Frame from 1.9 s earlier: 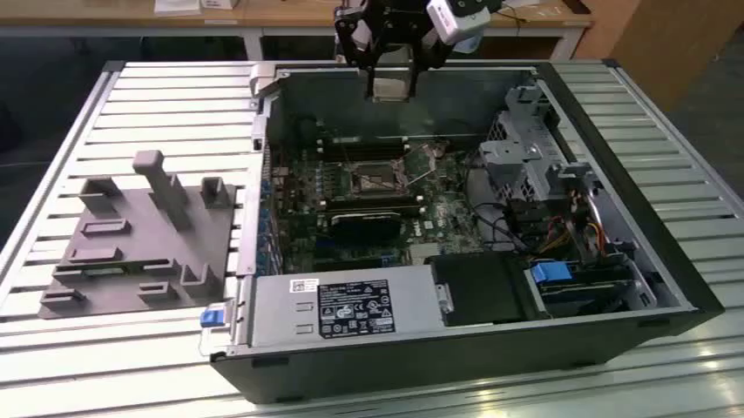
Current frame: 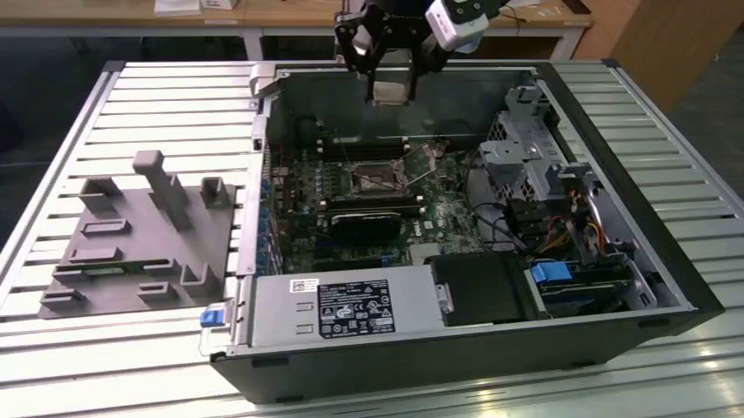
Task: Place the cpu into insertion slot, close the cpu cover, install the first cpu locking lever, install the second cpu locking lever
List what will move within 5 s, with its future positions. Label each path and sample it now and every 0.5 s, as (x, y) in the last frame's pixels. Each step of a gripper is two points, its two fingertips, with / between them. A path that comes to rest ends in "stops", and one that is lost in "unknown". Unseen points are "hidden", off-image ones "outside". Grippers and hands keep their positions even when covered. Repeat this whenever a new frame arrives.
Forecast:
silver CPU chip: (389, 93) (390, 98) (390, 102) (390, 107) (391, 110) (391, 112) (391, 114) (391, 116) (391, 118) stops
gripper: (405, 106)/(372, 107) (405, 112)/(372, 112) (405, 117)/(373, 117) (405, 121)/(373, 120) (406, 124)/(374, 122) (407, 127)/(375, 123) (408, 129)/(377, 123) (408, 132)/(378, 124) (408, 134)/(379, 125) (409, 137)/(381, 126) (409, 140)/(382, 127)

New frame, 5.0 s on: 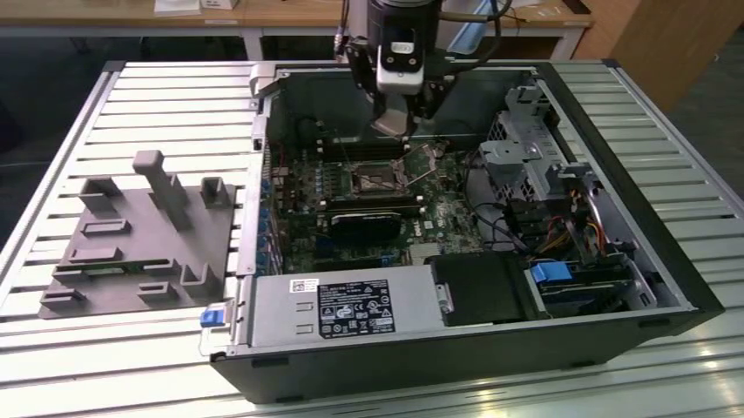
silver CPU chip: (392, 123) (392, 126) (393, 129) (393, 131) (393, 134) (393, 138) (392, 141) (392, 145) (391, 149) (390, 152) (389, 156)
gripper: (409, 140)/(382, 127) (408, 143)/(384, 129) (408, 147)/(385, 131) (407, 150)/(386, 132) (407, 153)/(388, 134) (406, 156)/(389, 137) (405, 161)/(390, 141) (403, 165)/(390, 145) (400, 170)/(390, 149) (398, 174)/(389, 153) (396, 177)/(388, 156)

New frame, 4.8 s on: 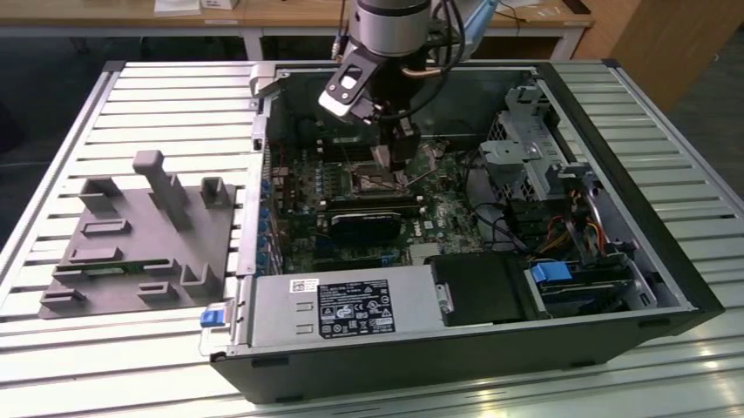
silver CPU chip: (389, 154) (389, 157) (388, 160) (387, 161) (386, 163) (385, 164) (384, 166) stops
gripper: (396, 176)/(388, 155) (395, 178)/(387, 157) (395, 180)/(387, 160) (393, 182)/(386, 161) (391, 183)/(385, 162) (390, 183)/(384, 163) (390, 185)/(384, 165) stops

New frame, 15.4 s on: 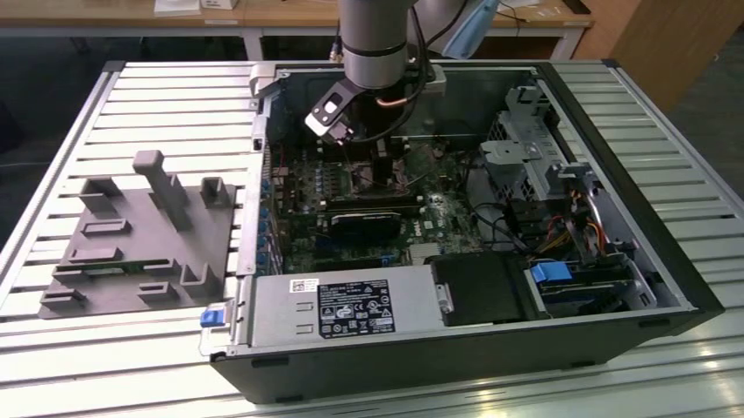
gripper: (381, 192)/(377, 169) (381, 191)/(377, 169) (380, 188)/(378, 174) (379, 184)/(379, 179) (379, 181)/(379, 181) (380, 181)/(380, 181) (379, 183)/(379, 183) (379, 183)/(379, 183) (380, 183)/(380, 182) (380, 179)/(380, 179) (380, 173)/(380, 173)

